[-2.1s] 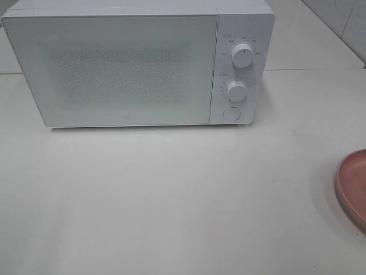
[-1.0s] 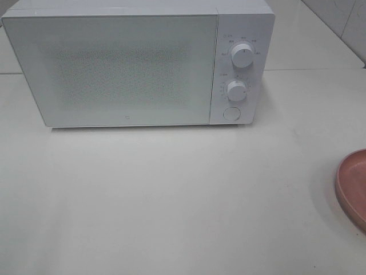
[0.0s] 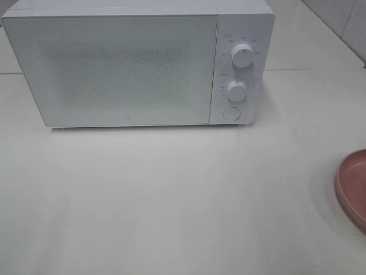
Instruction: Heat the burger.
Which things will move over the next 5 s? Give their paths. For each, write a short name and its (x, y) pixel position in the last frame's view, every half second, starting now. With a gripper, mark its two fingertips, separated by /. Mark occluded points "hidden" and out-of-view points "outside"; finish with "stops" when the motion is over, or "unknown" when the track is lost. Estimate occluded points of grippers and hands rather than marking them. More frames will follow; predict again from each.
black robot gripper: outside outside (347, 67)/(354, 66) (316, 83)/(323, 83) (281, 96)/(288, 96) (273, 100)/(279, 100) (264, 103)/(271, 103) (263, 114)/(266, 117) (249, 130)/(250, 135) (239, 129)/(240, 134) (234, 123)/(234, 127)

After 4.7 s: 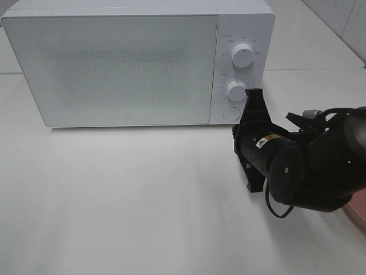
white microwave door: (118, 71) (118, 71) (118, 71) (118, 71) (118, 71) (117, 74) (109, 90) (76, 121) (37, 142) (32, 144) (32, 144)
black robot gripper: (236, 127)/(236, 132) (232, 120)/(233, 124) (229, 113)/(230, 117) (229, 112)/(230, 116) (230, 111)/(230, 115) (230, 111)/(231, 115) (229, 111)/(229, 115) (229, 111)/(229, 115) (231, 111)/(232, 115) (222, 125)/(224, 130) (230, 140)/(236, 142)

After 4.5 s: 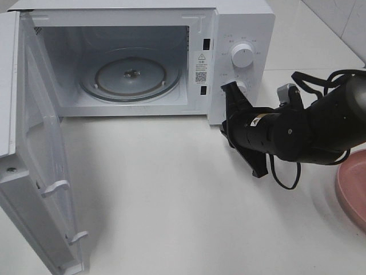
black robot gripper: (222, 125)/(224, 130) (230, 140)/(236, 142) (237, 154)/(247, 155) (247, 166)/(260, 165) (264, 169)/(278, 167) (281, 172)/(295, 169) (301, 177)/(323, 172) (340, 174)/(365, 167) (329, 188)/(362, 182) (320, 195)/(361, 189) (315, 202)/(362, 194)

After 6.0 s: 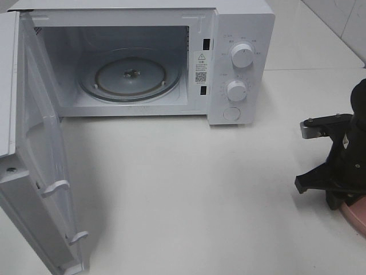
pink plate: (365, 195) (365, 195) (365, 190) (365, 183) (352, 179) (337, 174) (321, 171) (298, 169) (273, 161) (241, 154) (213, 148)
burger: hidden hidden hidden hidden hidden hidden (330, 148) (298, 144) (265, 133) (227, 129) (193, 125)
black robot gripper: (334, 207)/(349, 203) (339, 211)/(350, 205) (341, 208)/(350, 202) (340, 201)/(349, 195) (334, 206)/(340, 198) (328, 211)/(331, 201) (320, 211)/(321, 200) (304, 198)/(306, 182) (284, 178)/(286, 162) (264, 171)/(260, 151) (246, 163)/(238, 140)

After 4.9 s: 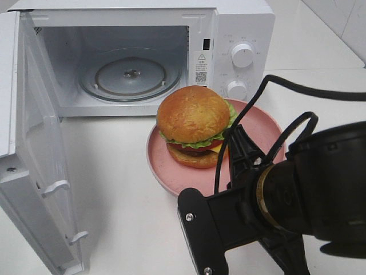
pink plate: (216, 149) (203, 144) (180, 133) (161, 120) (150, 108) (139, 96) (136, 86) (137, 77) (136, 74) stops
burger: (196, 126) (184, 120) (162, 109) (144, 97) (135, 86) (126, 74) (122, 64) (123, 55) (124, 53) (125, 54) (126, 56)
black robot gripper: (248, 166)/(240, 143) (240, 152)/(230, 127) (217, 134)/(207, 110) (195, 119)/(185, 96) (181, 107)/(173, 87) (167, 96)/(161, 78) (158, 89)/(153, 74) (153, 86)/(149, 72) (148, 84)/(145, 72) (144, 84)/(141, 73) (142, 98)/(139, 66)

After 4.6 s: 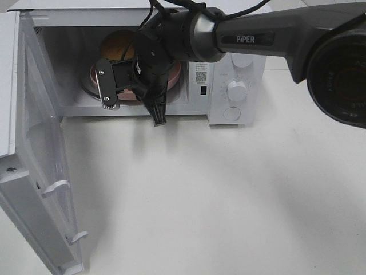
black robot gripper: (144, 85)/(141, 74) (142, 101)/(139, 64) (150, 112)/(146, 41) (171, 121)/(175, 36) (214, 139)/(232, 57) (285, 130)/(309, 61) (363, 137)/(365, 72) outside outside outside outside

